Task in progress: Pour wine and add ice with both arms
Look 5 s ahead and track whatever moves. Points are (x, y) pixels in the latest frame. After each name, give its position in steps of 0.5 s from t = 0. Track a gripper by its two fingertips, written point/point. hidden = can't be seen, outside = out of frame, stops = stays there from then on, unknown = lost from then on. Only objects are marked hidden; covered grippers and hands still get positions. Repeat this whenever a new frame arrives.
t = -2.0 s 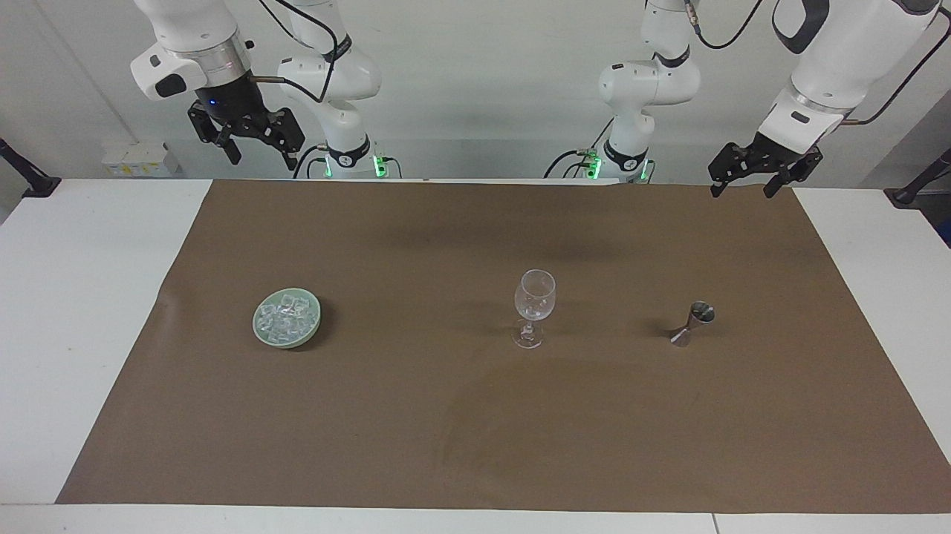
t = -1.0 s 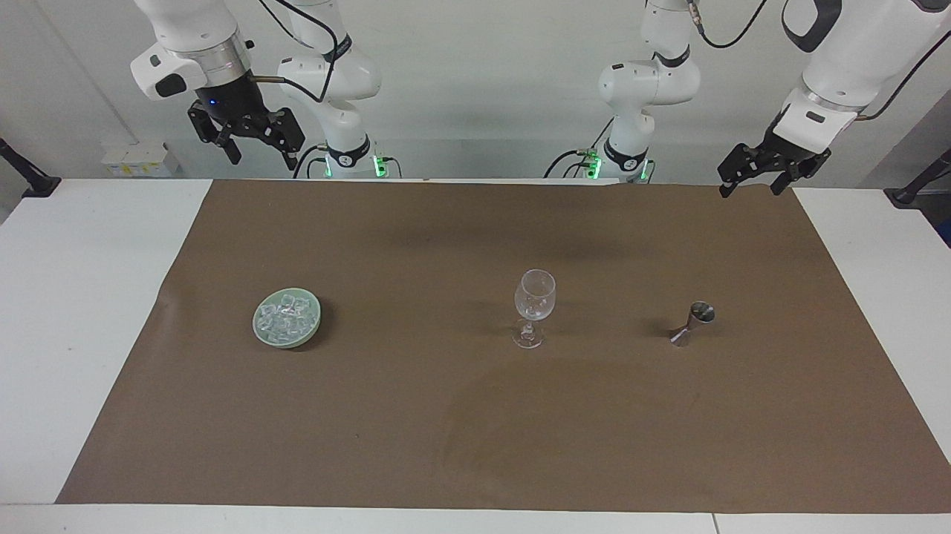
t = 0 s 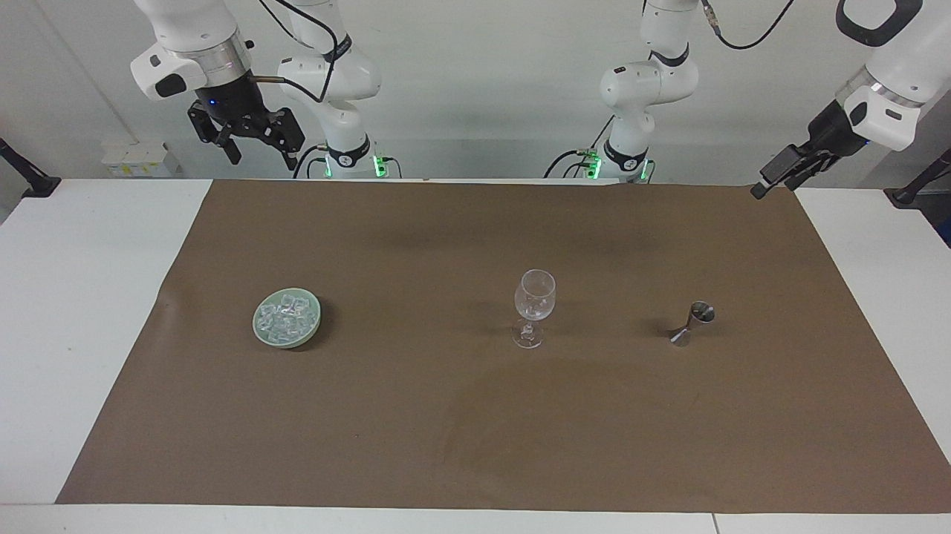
robot's left gripper: (757, 195)/(789, 187) (770, 211)/(781, 196) (781, 249)/(781, 230) (777, 265)/(771, 241) (766, 269)/(755, 242) (766, 295)/(749, 262) (757, 311)/(741, 276) (754, 317)/(737, 281) (741, 329)/(726, 292) (732, 340)/(716, 303) (715, 348)/(700, 311)

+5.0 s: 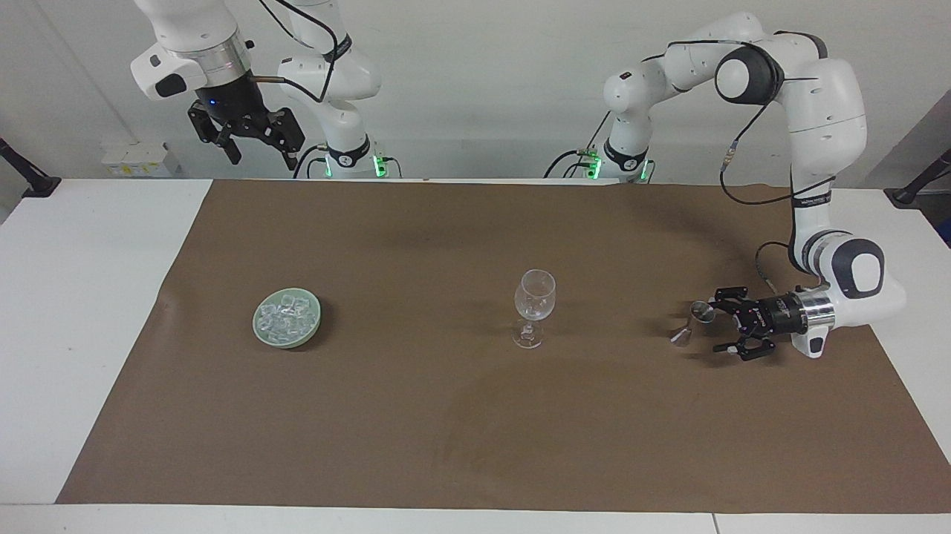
robot's left gripper: (715, 349)/(699, 311) (706, 352)/(691, 315) (703, 352)/(689, 316) (698, 351)/(685, 315) (697, 349)/(684, 313) (695, 347)/(683, 315) (694, 346)/(683, 317) (692, 343)/(682, 318) stops

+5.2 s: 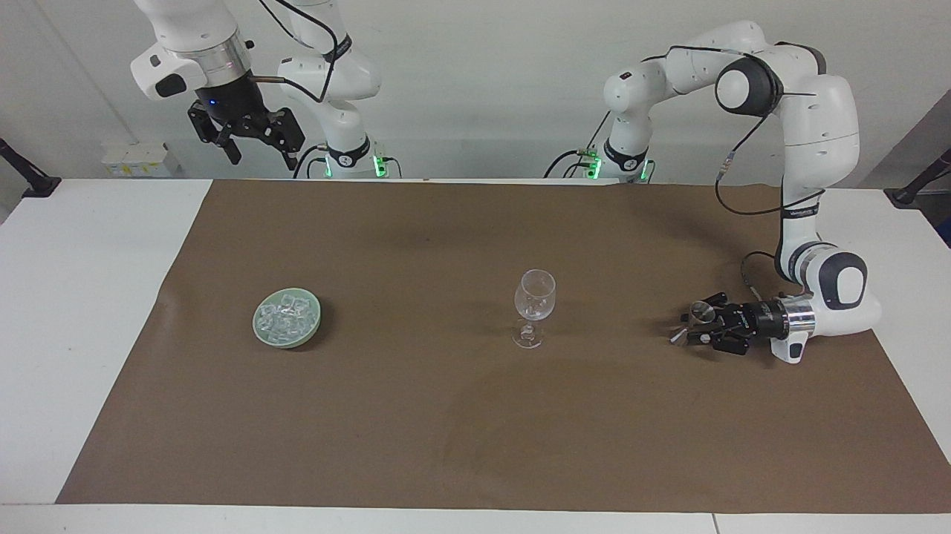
steel jigger: (691, 323) (691, 323) (691, 323) (691, 323) (691, 323) (693, 324) (697, 324) (699, 322) (690, 322) (673, 317) (656, 311)
robot's left gripper: (689, 337)/(683, 320) (689, 336)/(683, 321) (688, 335)/(684, 322) (687, 332)/(684, 324) (687, 332)/(684, 324) (689, 333)/(686, 325) (693, 334)/(690, 325) (697, 331)/(693, 322) (687, 333)/(683, 324) (667, 325)/(663, 316) (656, 322)/(652, 314)

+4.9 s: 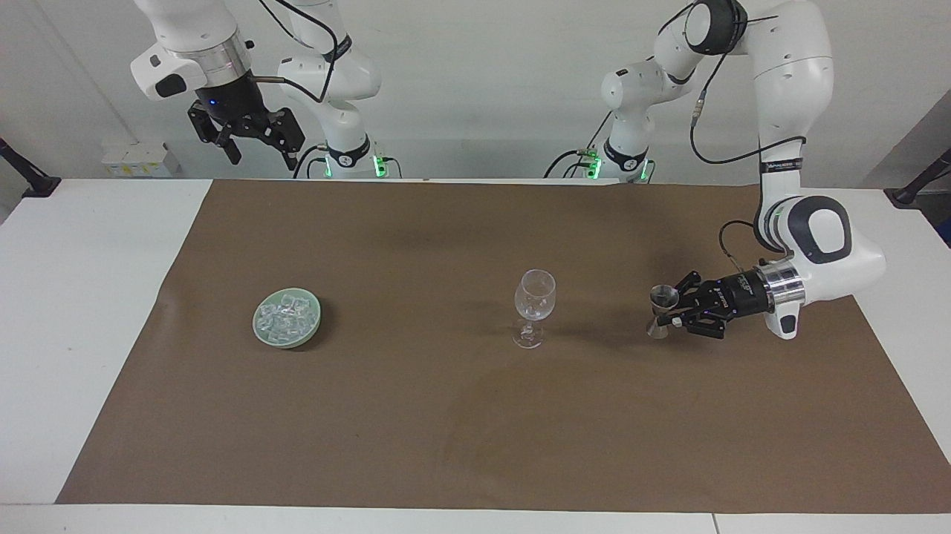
steel jigger: (661, 311) (645, 306) (633, 296) (621, 294) (605, 293) (592, 291) (586, 289) (578, 287) (579, 288) (581, 288) (574, 285)
robot's left gripper: (659, 322)/(655, 313) (637, 317)/(633, 308) (635, 307)/(630, 300) (623, 306)/(616, 299) (607, 306)/(600, 300) (597, 303)/(590, 297) (590, 300)/(583, 294) (582, 298)/(575, 292) (584, 298)/(577, 293) (586, 299)/(579, 294) (579, 296)/(573, 292)

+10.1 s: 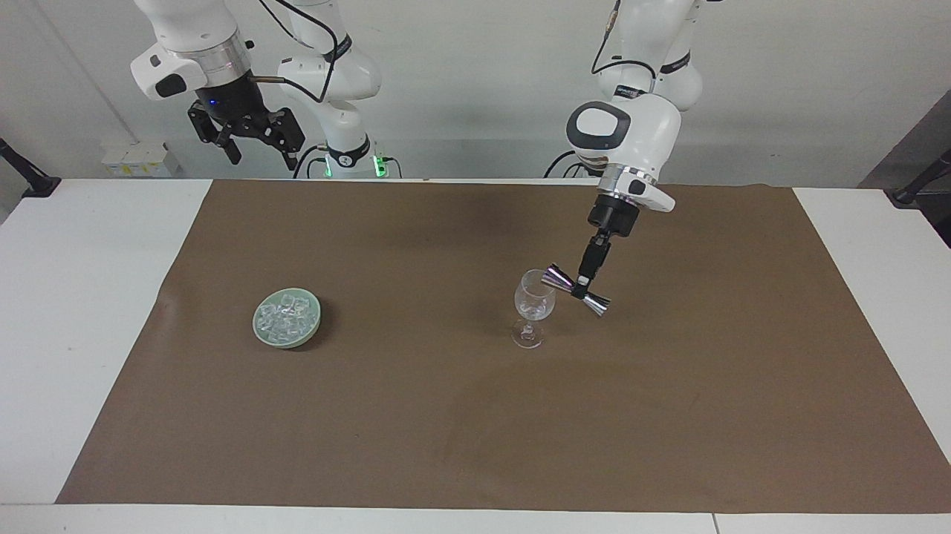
steel jigger: (575, 289) (569, 288) (566, 288) (565, 289) (581, 292) (627, 286) (681, 274) (718, 273) (726, 291) (720, 299) (710, 303)
robot's left gripper: (578, 297)/(578, 297) (571, 295)/(572, 296) (566, 295)/(570, 296) (565, 295)/(569, 297) (576, 300)/(579, 301) (647, 299)/(645, 298) (689, 281)/(683, 278) (720, 283)/(713, 277) (725, 302)/(719, 294) (717, 308)/(712, 299) (706, 311)/(702, 302)

